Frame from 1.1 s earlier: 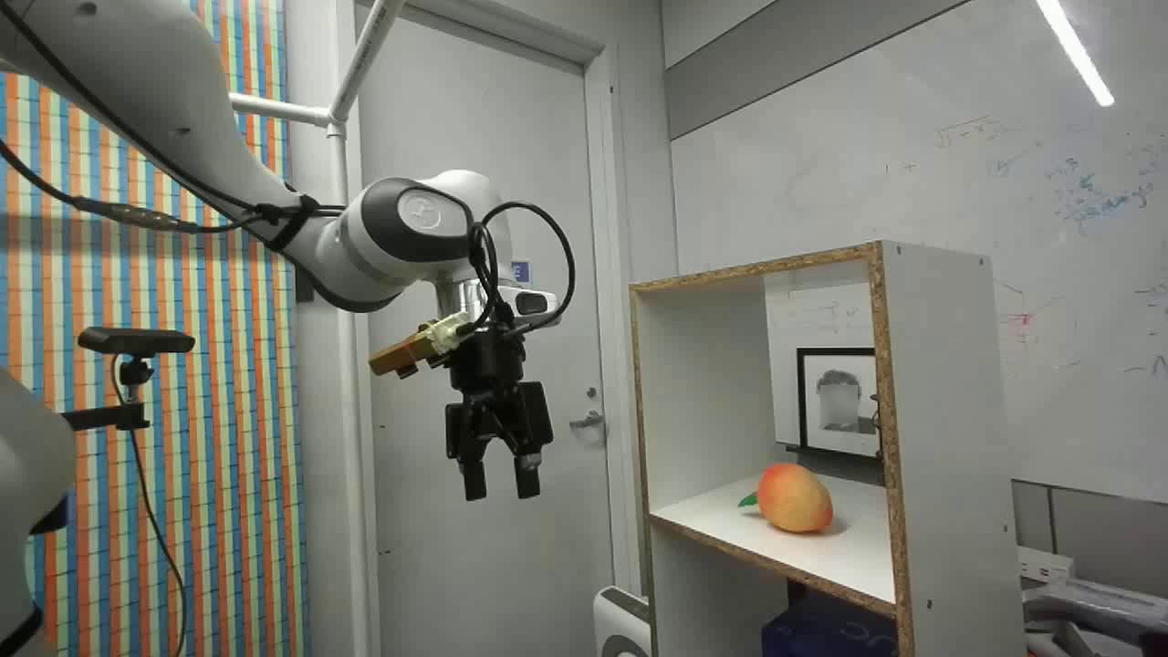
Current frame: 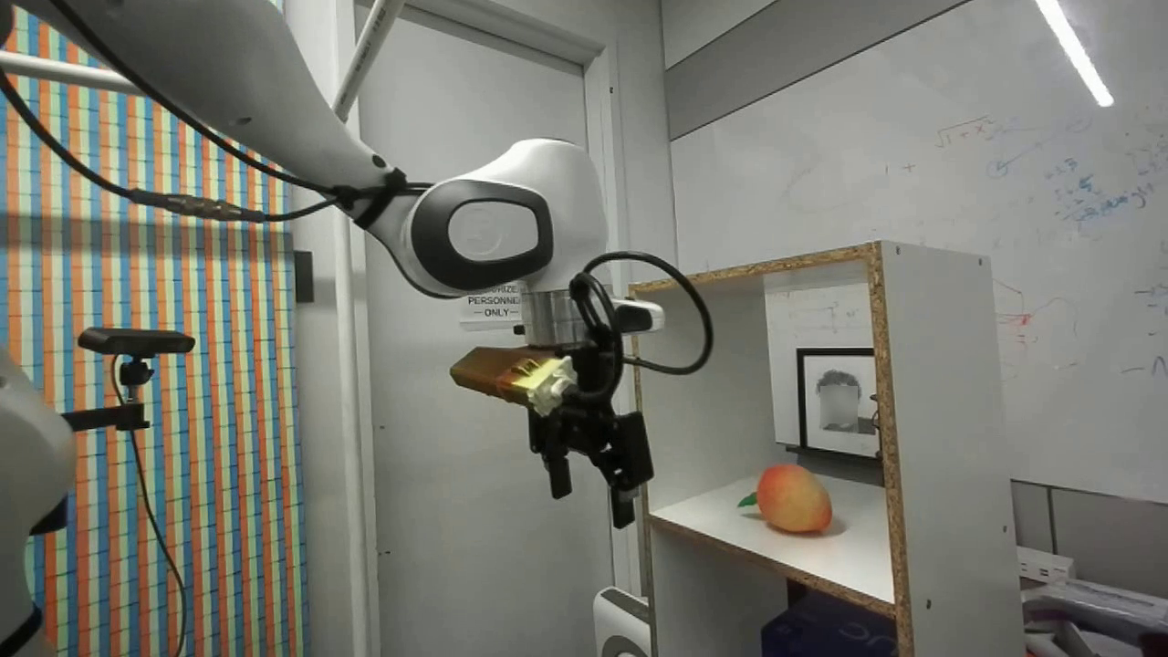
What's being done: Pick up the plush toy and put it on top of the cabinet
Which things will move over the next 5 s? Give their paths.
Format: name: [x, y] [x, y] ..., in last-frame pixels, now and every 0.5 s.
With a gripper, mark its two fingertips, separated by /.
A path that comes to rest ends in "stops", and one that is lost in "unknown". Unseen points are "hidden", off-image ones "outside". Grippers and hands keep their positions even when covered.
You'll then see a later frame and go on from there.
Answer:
orange mango plush toy: [792, 498] [792, 498] [792, 498] [792, 498] [794, 496] [752, 490] [667, 454] [658, 286] [702, 219] [738, 232] [770, 243]
gripper: [621, 523]/[563, 496] [717, 516]/[654, 494] [777, 508]/[714, 489] [816, 521]/[754, 496] [822, 507]/[774, 487] [803, 532]/[750, 509] [688, 475]/[636, 455] [675, 259]/[630, 262] [731, 235]/[698, 237] [790, 243]/[757, 245] [757, 229]/[721, 237]

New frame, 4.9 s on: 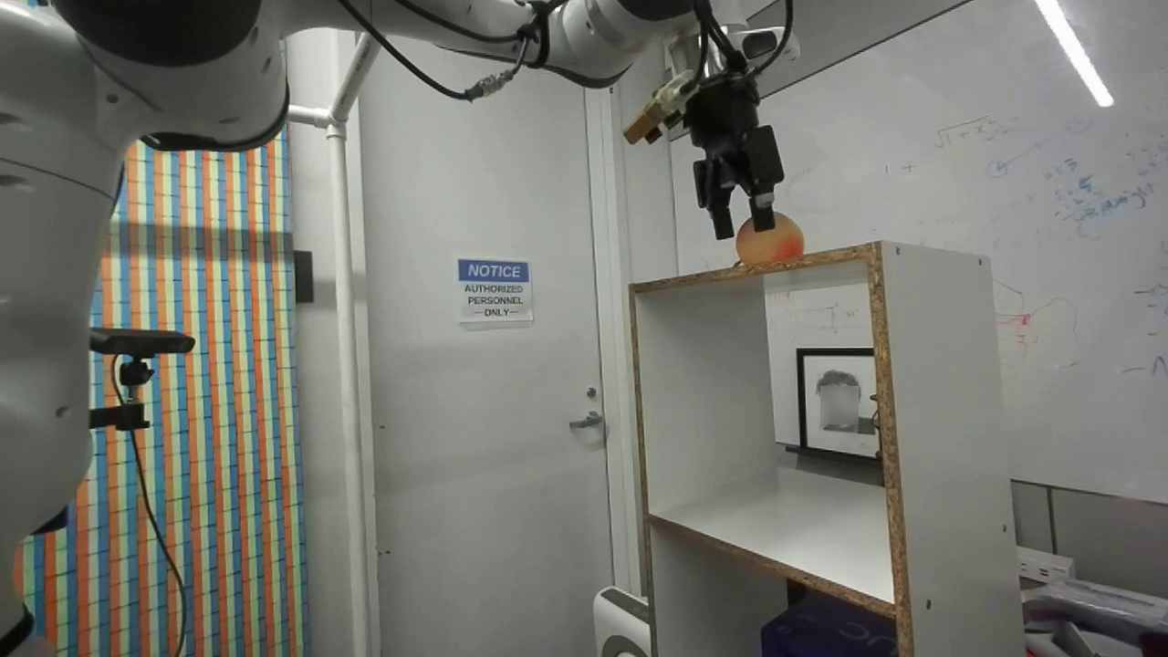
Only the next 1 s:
gripper: [764, 230]/[727, 238] [700, 222]/[660, 235] [674, 270]/[608, 286]

